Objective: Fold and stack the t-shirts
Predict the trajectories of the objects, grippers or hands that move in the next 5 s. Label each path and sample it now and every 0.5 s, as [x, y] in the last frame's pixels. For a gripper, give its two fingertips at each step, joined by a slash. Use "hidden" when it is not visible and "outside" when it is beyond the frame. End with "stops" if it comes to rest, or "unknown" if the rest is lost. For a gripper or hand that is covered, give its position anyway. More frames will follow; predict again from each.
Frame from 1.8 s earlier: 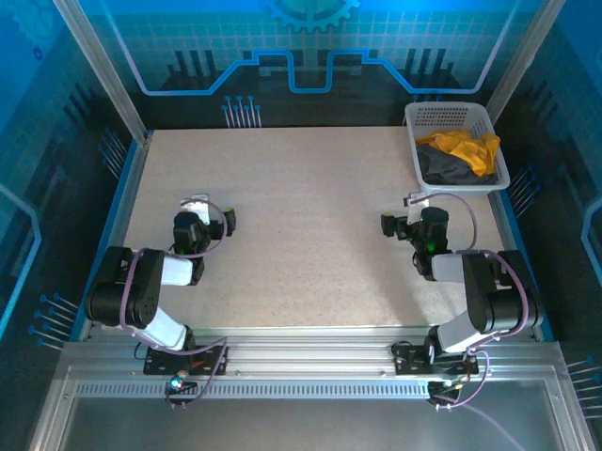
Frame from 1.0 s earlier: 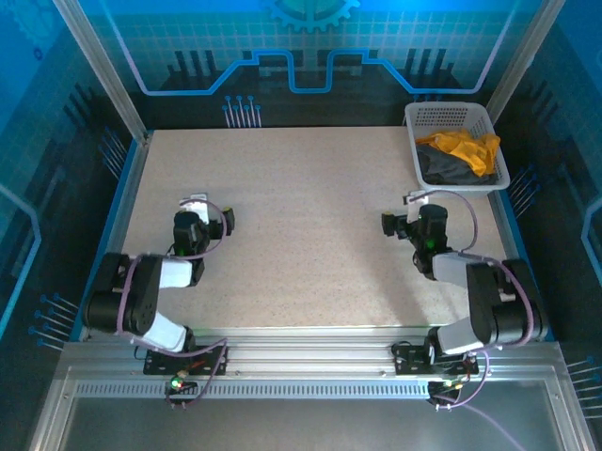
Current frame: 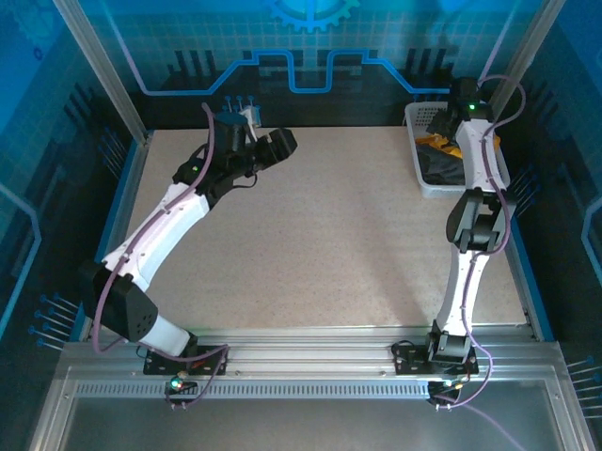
orange t-shirt: [463, 150] [463, 150] [453, 138] [434, 101] [338, 140] [274, 212] [264, 225] stops
robot's left gripper: [272, 151]/[292, 140] [265, 167]/[283, 158] [267, 170]/[280, 163] [264, 170]/[278, 163] [227, 164]/[244, 154] [184, 206]/[204, 191] [221, 266]/[236, 250] [231, 278]/[239, 262] [209, 266]/[209, 265] [171, 254]/[181, 243] [245, 269]/[268, 263]
robot's right gripper: [439, 131]/[466, 145] [447, 149]/[452, 152] [447, 121]/[447, 122] [453, 40]/[453, 40] [302, 84]/[302, 84] [262, 178]/[281, 178] [350, 198]/[368, 202] [349, 222]/[364, 226] [350, 215]/[351, 215] [355, 218]/[356, 219] [354, 205]/[372, 208]

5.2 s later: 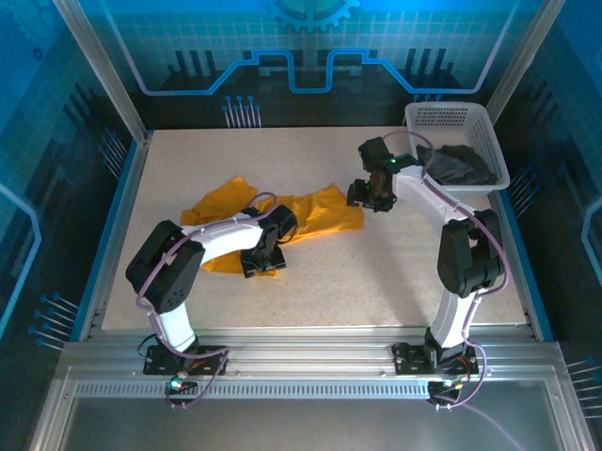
orange t-shirt: [263, 225] [265, 223] [261, 230] [260, 231] [260, 232] [264, 227] [286, 202] [302, 181] [300, 177] [297, 173] [273, 101]
robot's left gripper: [254, 274]/[273, 269] [210, 263]/[210, 263] [167, 273]/[168, 273] [168, 274]/[168, 274] [168, 273]/[169, 272] [170, 271]/[171, 271] [181, 248]/[181, 248] [174, 137]/[174, 137] [119, 90]/[119, 89] [176, 90]/[176, 90] [134, 48]/[134, 47]
robot's right gripper: [354, 203]/[372, 206] [359, 206]/[376, 210] [358, 210]/[372, 218] [360, 223]/[372, 233] [361, 229]/[369, 233] [369, 224]/[369, 224] [381, 217]/[381, 217] [408, 90]/[408, 90] [458, 59]/[458, 59] [388, 49]/[388, 49] [428, 28]/[428, 29]

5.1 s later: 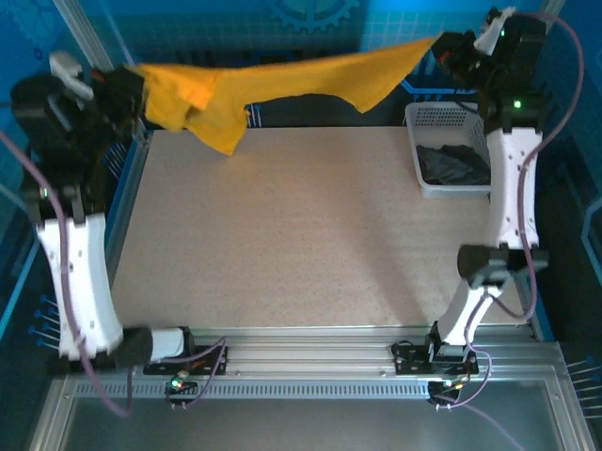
orange t-shirt: [268, 86] [292, 180] [287, 186] [283, 191] [292, 208] [294, 214] [294, 215] [295, 220] [299, 219] [303, 207] [302, 204]
robot's left gripper: [141, 73]/[141, 73] [216, 254]/[220, 237] [219, 239]/[223, 231] [224, 255]/[228, 248] [222, 283]/[227, 274] [213, 312]/[223, 298] [229, 317]/[230, 315] [228, 313]/[228, 313] [233, 284]/[233, 284] [233, 206]/[234, 206] [227, 199]/[227, 199]
robot's right gripper: [432, 43]/[433, 43] [419, 193]/[430, 204] [378, 205]/[388, 211] [373, 226]/[383, 230] [387, 252]/[399, 257] [398, 242]/[414, 251] [409, 260]/[423, 270] [414, 268]/[415, 268] [418, 269]/[418, 269] [413, 227]/[413, 227] [410, 222]/[410, 222]

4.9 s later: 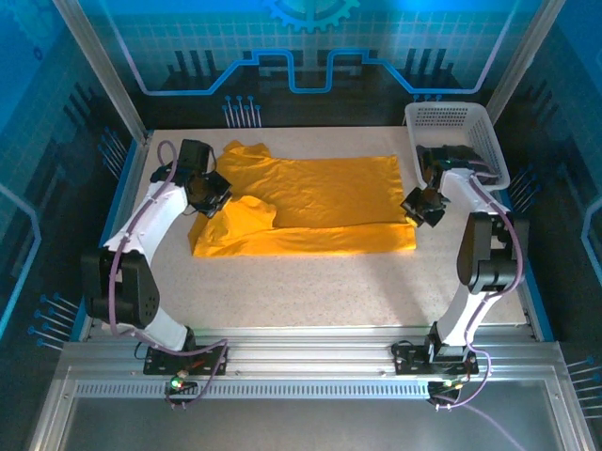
orange t-shirt: [302, 204] [302, 204] [302, 204] [301, 207] [296, 218] [291, 229] [289, 235] stops
robot's left gripper: [227, 200]/[228, 200] [224, 199]/[230, 193] [209, 230]/[218, 220] [208, 248]/[212, 242] [183, 272]/[191, 260] [244, 240]/[255, 235] [248, 242]/[256, 240] [253, 241]/[254, 241] [263, 242]/[263, 242] [262, 240]/[272, 240] [239, 231]/[248, 228]
robot's right gripper: [411, 222]/[411, 222] [408, 215]/[410, 217] [394, 229]/[403, 234] [389, 239]/[397, 242] [380, 263]/[395, 269] [344, 218]/[357, 223] [344, 221]/[357, 226] [343, 221]/[356, 227] [343, 222]/[356, 227] [343, 223]/[355, 228] [349, 227]/[360, 231]

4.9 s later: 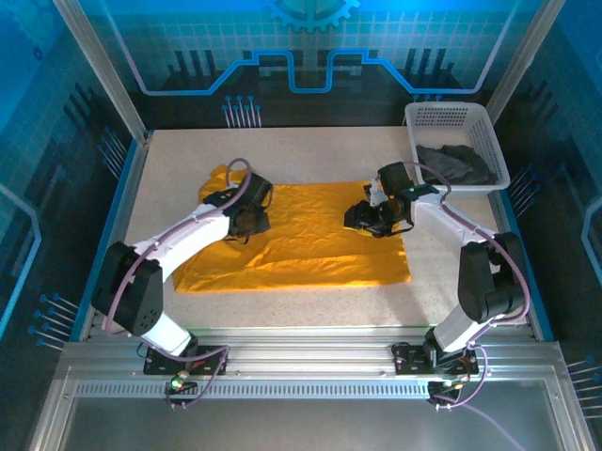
orange t-shirt: [289, 235] [289, 235] [288, 240] [287, 244] [287, 244] [287, 244] [287, 244] [287, 244] [287, 243] [287, 244] [288, 257]
robot's left gripper: [248, 226]/[259, 224] [229, 252]/[236, 248] [221, 262]/[228, 257] [201, 188]/[210, 175] [205, 181]/[210, 171] [210, 185]/[213, 177] [214, 180]/[214, 180] [219, 165]/[219, 164] [221, 167]/[222, 167] [213, 173]/[214, 173] [196, 235]/[196, 234]
robot's right gripper: [345, 226]/[358, 231] [360, 235]/[371, 239] [363, 254]/[377, 257] [348, 194]/[363, 199] [344, 195]/[358, 200] [343, 196]/[357, 201] [351, 196]/[365, 200] [378, 187]/[390, 191] [385, 189]/[386, 190] [383, 173]/[383, 173] [395, 213]/[395, 213]

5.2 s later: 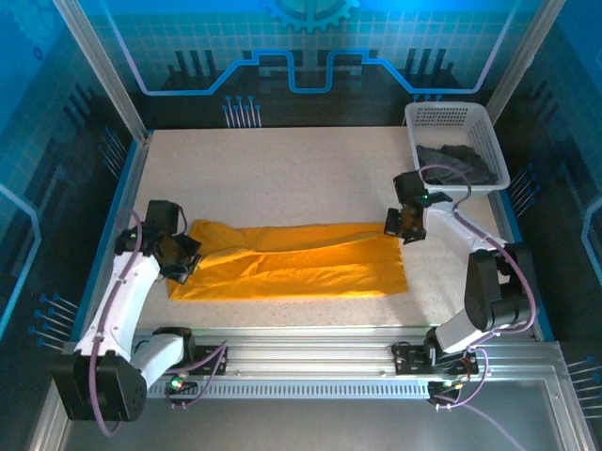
robot's left gripper: [196, 263]/[196, 263] [198, 278]/[198, 277] [204, 298]/[204, 298] [203, 298]/[204, 298] [196, 295]/[197, 295] [192, 298]/[192, 297] [195, 299]/[201, 291] [188, 248]/[199, 231] [199, 234]/[208, 226] [194, 218]/[194, 218] [183, 221]/[191, 205]
robot's right gripper: [397, 231]/[398, 231] [401, 241]/[401, 241] [400, 242]/[402, 243] [396, 243]/[407, 246] [396, 247]/[400, 248] [400, 260]/[400, 260] [397, 243]/[404, 245] [385, 231]/[396, 235] [390, 228]/[390, 228] [395, 214]/[396, 214] [395, 214]/[395, 214]

